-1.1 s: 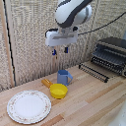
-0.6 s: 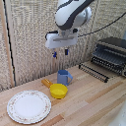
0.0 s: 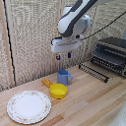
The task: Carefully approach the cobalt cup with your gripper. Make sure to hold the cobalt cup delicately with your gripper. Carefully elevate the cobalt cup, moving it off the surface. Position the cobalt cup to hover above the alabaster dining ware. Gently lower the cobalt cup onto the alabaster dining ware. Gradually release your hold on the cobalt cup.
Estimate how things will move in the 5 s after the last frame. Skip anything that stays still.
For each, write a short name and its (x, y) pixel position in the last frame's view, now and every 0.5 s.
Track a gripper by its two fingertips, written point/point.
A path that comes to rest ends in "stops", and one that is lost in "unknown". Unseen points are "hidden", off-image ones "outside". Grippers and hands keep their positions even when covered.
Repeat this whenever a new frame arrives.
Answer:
blue cup with handle: (64, 78) (64, 78) (64, 78) (64, 78) (64, 78) (64, 78) (65, 68) (63, 57) (54, 56) (41, 65) (37, 78)
gripper: (69, 57)/(60, 59) (72, 66)/(64, 69) (72, 73)/(63, 75) (72, 75)/(64, 78) (71, 76)/(65, 78) (68, 77)/(68, 77) (70, 68)/(69, 68) (68, 56)/(67, 56) (58, 55)/(57, 55) (44, 64)/(43, 64) (34, 80)/(33, 80)

